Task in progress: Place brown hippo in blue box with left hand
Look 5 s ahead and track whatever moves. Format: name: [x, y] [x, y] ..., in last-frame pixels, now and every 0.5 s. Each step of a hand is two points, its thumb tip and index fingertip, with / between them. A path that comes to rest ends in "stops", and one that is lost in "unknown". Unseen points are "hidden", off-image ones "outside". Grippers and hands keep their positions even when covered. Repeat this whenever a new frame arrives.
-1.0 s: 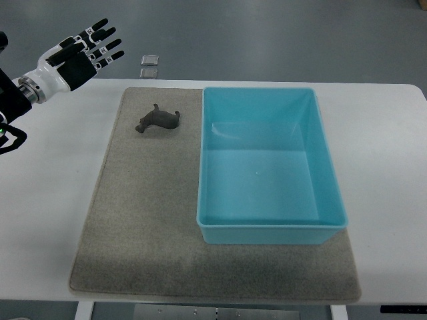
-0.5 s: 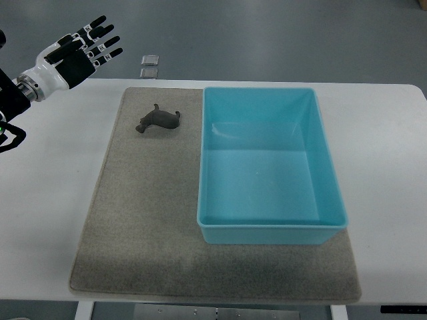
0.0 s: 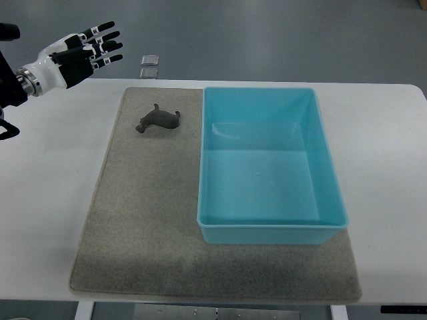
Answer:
brown toy hippo: [159, 119] [159, 119] [159, 119] [159, 119] [159, 117] [159, 114] [159, 111] [161, 77] [210, 94] [248, 127] [272, 141]
left robot hand: [115, 45]/[113, 23] [136, 73]/[136, 27] [145, 107]/[160, 58] [159, 130]/[181, 85] [160, 127]/[178, 92] [161, 124]/[175, 99] [161, 120]/[172, 106] [163, 89]/[176, 72] [209, 106]/[227, 91] [246, 138]/[264, 124] [250, 145]/[277, 110]

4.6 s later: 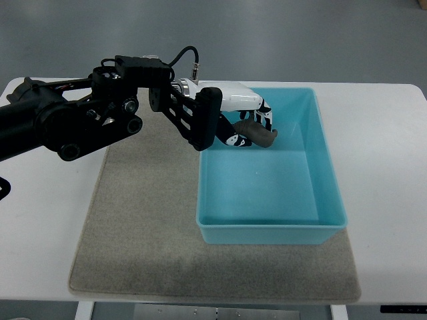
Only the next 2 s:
brown toy hippo: [254, 132] [276, 143] [294, 151] stops
left robot hand: [251, 143]/[269, 130] [250, 145]/[279, 106] [245, 133]/[277, 72] [213, 69]/[219, 9] [154, 32]/[146, 0]

